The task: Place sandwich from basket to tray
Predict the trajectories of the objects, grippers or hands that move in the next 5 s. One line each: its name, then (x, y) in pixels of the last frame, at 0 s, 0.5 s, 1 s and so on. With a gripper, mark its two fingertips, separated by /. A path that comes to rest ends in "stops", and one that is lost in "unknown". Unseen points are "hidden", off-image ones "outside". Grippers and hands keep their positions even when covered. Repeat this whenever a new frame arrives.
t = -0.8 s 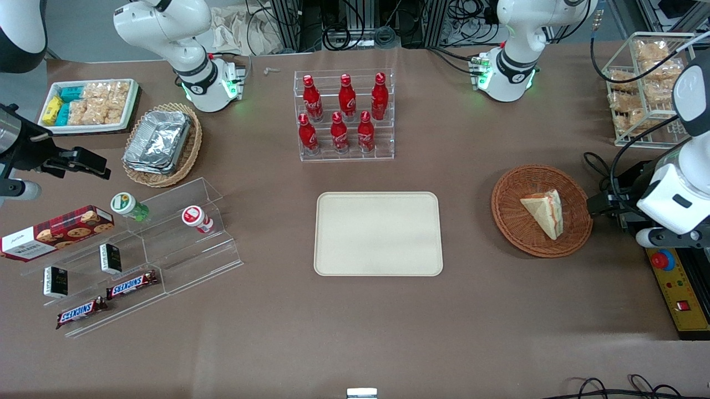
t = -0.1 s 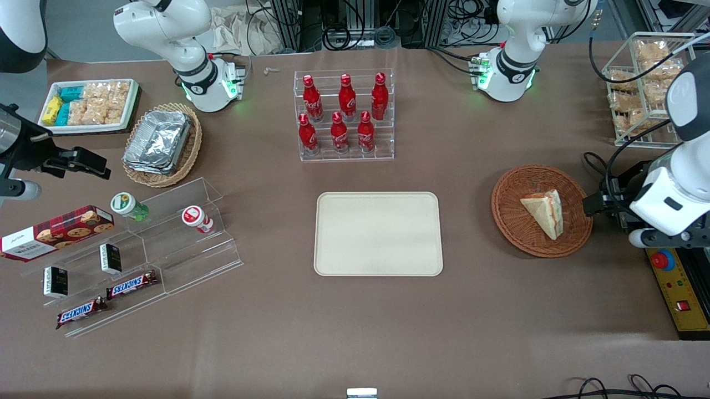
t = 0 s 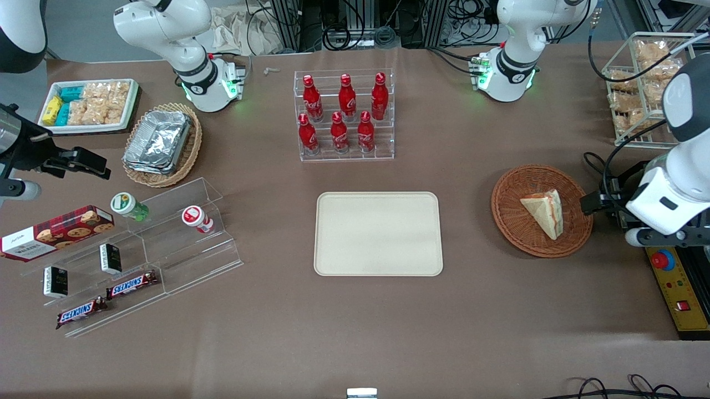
triangular sandwich: (545, 212) (545, 212) (545, 212) (545, 212) (545, 212) (545, 212) (545, 212) (550, 213) (560, 215) (569, 217) (538, 219)
gripper: (586, 212)/(631, 210) (565, 193)/(606, 189) (553, 192)/(589, 187) (543, 192)/(576, 186) (544, 197)/(574, 189) (539, 203)/(567, 193) (538, 204)/(558, 196) (542, 204)/(550, 200) (557, 205)/(562, 203) (578, 202)/(584, 200) (539, 207)/(545, 205)

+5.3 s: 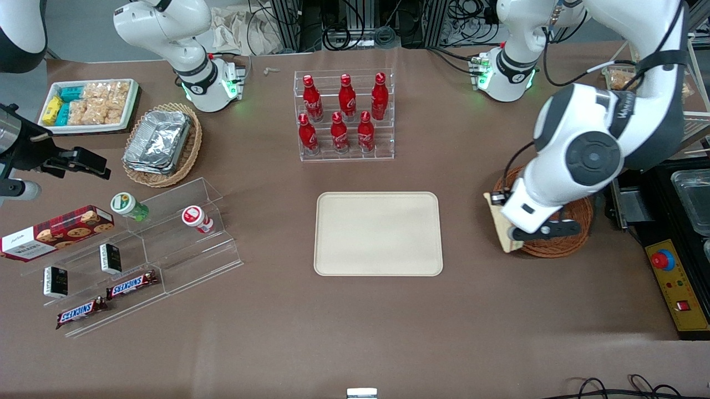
triangular sandwich: (505, 221) (463, 227) (434, 234) (425, 238) stops
gripper: (507, 203)/(513, 203) (455, 206)/(461, 206) (434, 220)/(440, 220) (423, 225)/(428, 225) (418, 225)/(435, 226) (436, 228)/(469, 228) (488, 229)/(527, 228) (564, 219)/(611, 222) (586, 209)/(633, 209) (589, 206)/(636, 204) (607, 207)/(653, 203)

